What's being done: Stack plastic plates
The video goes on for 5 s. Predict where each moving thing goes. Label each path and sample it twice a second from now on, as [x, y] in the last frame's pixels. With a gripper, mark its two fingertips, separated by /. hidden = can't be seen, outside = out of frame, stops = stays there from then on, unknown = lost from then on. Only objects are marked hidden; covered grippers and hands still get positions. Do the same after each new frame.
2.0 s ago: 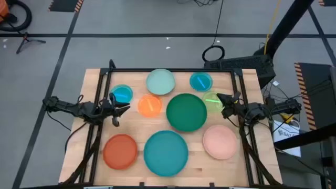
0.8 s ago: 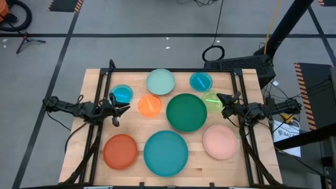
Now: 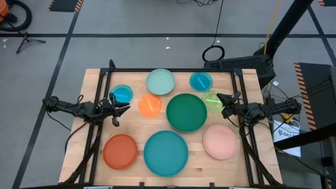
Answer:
robot's left gripper: [130, 105]/[130, 107] [130, 105]/[130, 107] [130, 105]/[130, 107] [130, 105]/[130, 107] [130, 105]/[130, 107] [127, 101]/[127, 103] [123, 97]/[124, 100] stops
robot's right gripper: [217, 95]/[217, 94] [217, 95]/[217, 94] [217, 95]/[217, 94] [217, 95]/[217, 94] [217, 95]/[217, 94] [218, 93]/[218, 93] [218, 93]/[218, 93] [218, 93]/[219, 93] [216, 102]/[216, 101] [219, 106]/[219, 106] [217, 101]/[217, 101]

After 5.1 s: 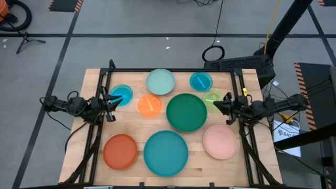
robot's right gripper: [214, 102]/[214, 102] [201, 105]/[201, 105] [182, 110]/[182, 109] [187, 108]/[187, 108] [185, 103]/[185, 103] [178, 110]/[178, 109] [182, 145]/[182, 145] [181, 152]/[181, 152] [173, 147]/[173, 147] [178, 149]/[178, 149] [186, 147]/[188, 146]

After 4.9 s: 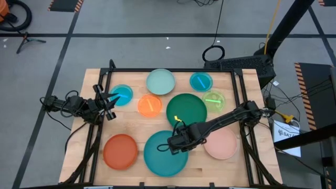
large teal plate: [166, 153] [166, 153] [166, 153] [166, 153] [165, 154] [164, 154] [163, 156] [162, 153] [162, 138] [172, 127] [179, 119]
robot's right gripper: [185, 148]/[186, 147] [184, 144]/[191, 141] [185, 145]/[191, 142] [181, 147]/[188, 145] [182, 147]/[186, 145] [183, 146]/[183, 146] [183, 146]/[183, 146] [181, 143]/[181, 143] [182, 126]/[182, 126] [190, 113]/[190, 113] [194, 99]/[194, 99]

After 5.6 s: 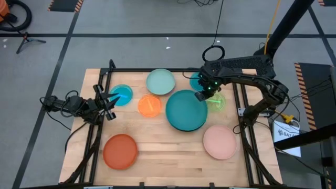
robot's right gripper: [201, 99]/[201, 99] [200, 98]/[201, 97] [200, 98]/[202, 97] [196, 94]/[199, 93] [186, 110]/[189, 108] [179, 114]/[181, 113] [170, 118]/[171, 115] [155, 126]/[156, 122] [140, 131]/[141, 126] [136, 135]/[136, 131] [129, 134]/[130, 128]

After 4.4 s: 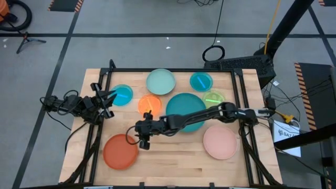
red-orange plate: [120, 152] [120, 152] [120, 152] [120, 152] [120, 152] [121, 150] [124, 150] [127, 153] [129, 154] [146, 149] [163, 135]
robot's right gripper: [135, 134]/[136, 130] [129, 136]/[130, 131] [132, 134]/[134, 128] [132, 136]/[134, 130] [132, 138]/[134, 132] [134, 141]/[136, 135] [134, 139]/[136, 135] [134, 135]/[134, 135] [132, 135]/[132, 135] [146, 129]/[146, 129] [164, 115]/[164, 115]

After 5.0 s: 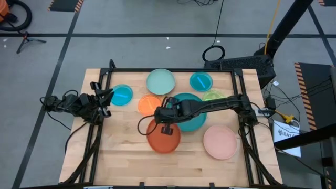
red-orange plate: [163, 135] [172, 124] [181, 113] [187, 107] [188, 108] [188, 111] stops
robot's right gripper: [164, 115]/[164, 115] [175, 102]/[175, 102] [189, 96]/[189, 96] [198, 94]/[198, 94] [198, 98]/[198, 98] [197, 100]/[198, 99] [196, 99]/[199, 97] [188, 100]/[191, 98] [187, 124]/[189, 122] [200, 145]/[204, 143] [205, 148]/[208, 146]

